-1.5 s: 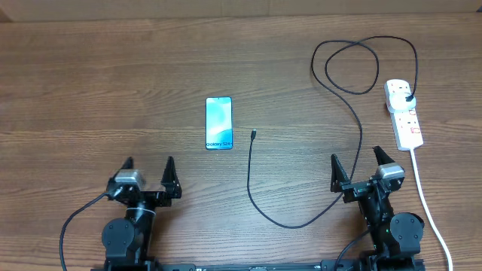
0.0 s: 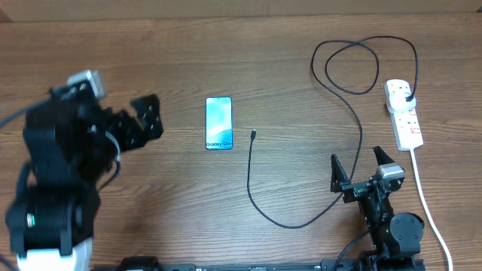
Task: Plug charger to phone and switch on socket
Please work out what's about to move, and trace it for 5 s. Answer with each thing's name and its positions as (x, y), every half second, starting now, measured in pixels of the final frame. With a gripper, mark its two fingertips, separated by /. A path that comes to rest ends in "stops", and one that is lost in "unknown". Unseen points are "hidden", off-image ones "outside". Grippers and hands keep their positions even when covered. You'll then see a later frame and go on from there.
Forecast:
robot's left gripper: (114, 111)/(156, 96) (160, 115)/(202, 106) (183, 109)/(223, 103) (197, 109)/(233, 104) (217, 111)/(253, 111) (201, 106)/(240, 105) (203, 110)/(241, 107) (199, 116)/(233, 110) (205, 125)/(239, 123) (201, 122)/(234, 121) (204, 118)/(237, 117)

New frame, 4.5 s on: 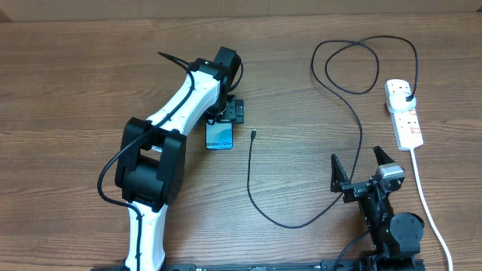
Galaxy smartphone with blue screen: (219, 123) (219, 123) (219, 123) (219, 123) (219, 123) (219, 123) (219, 123) (219, 123) (219, 122) (223, 120) (238, 115)
robot's left gripper: (201, 121)/(234, 121) (204, 118)/(237, 117) (203, 122)/(236, 120) (203, 123)/(235, 121) (202, 124)/(234, 123) (202, 129)/(234, 127) (205, 124)/(234, 123) (205, 125)/(233, 124) (206, 125)/(231, 124) (213, 119)/(238, 116) (232, 123)/(251, 109)

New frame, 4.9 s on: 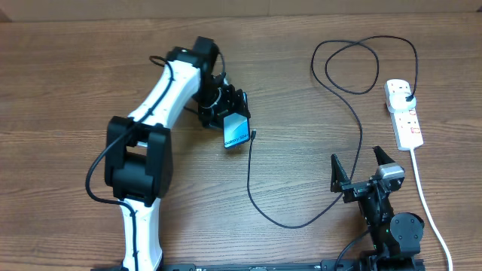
Galaxy smartphone with blue screen: (235, 120) (246, 103) (247, 92) (233, 87) (227, 85) stops
robot's left gripper: (226, 126)/(248, 115) (244, 111)/(253, 89) (249, 104)/(252, 76) (230, 97)/(231, 68) stops
robot's right gripper: (335, 155)/(375, 147) (335, 155)/(375, 147) (335, 155)/(375, 147) (335, 155)/(375, 147) (335, 155)/(375, 147) (335, 155)/(375, 147) (335, 155)/(375, 147) (335, 155)/(375, 147) (306, 191)/(324, 161) (313, 201)/(333, 164) (306, 172)/(310, 143)

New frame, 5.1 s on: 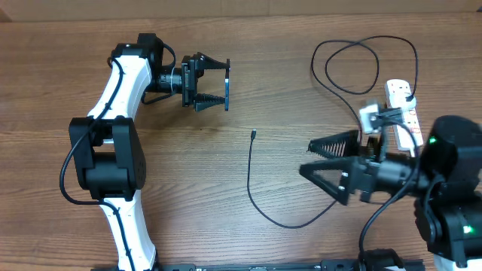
robot's right gripper: (299, 168)/(310, 146) (265, 160)/(309, 149) (216, 107)/(260, 100) (216, 96)/(246, 92) (219, 89)/(244, 86) (219, 89)/(241, 87) (219, 92)/(238, 89) stops

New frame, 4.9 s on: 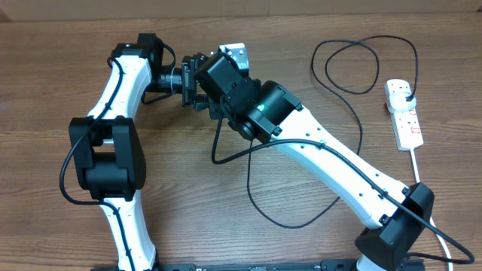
robot's right gripper: (222, 93)/(236, 91) (222, 94)/(234, 93) (224, 94)/(231, 93) (225, 93)/(230, 93) (230, 92)/(230, 92) (236, 87)/(236, 87) (263, 93)/(263, 93) (248, 89)/(248, 89) (238, 85)/(238, 85) stops

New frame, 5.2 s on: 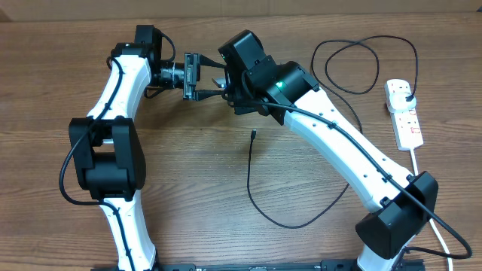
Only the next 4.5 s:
Galaxy smartphone with blue screen: hidden hidden hidden hidden hidden (218, 86) (169, 82) (151, 93) stops
robot's left gripper: (227, 90)/(228, 67) (228, 87)/(228, 70) (228, 84)/(228, 72) (228, 79)/(228, 77) (226, 79)/(226, 78) (216, 84)/(216, 84) (153, 84)/(154, 84) (151, 91)/(152, 90) stops
robot's right gripper: (234, 85)/(234, 85) (231, 84)/(231, 84) (231, 84)/(231, 85) (229, 75)/(231, 93) (266, 49)/(290, 84) (303, 95)/(339, 113) (265, 115)/(295, 121) (249, 131)/(273, 133) (248, 138)/(268, 138) (251, 140)/(263, 141)

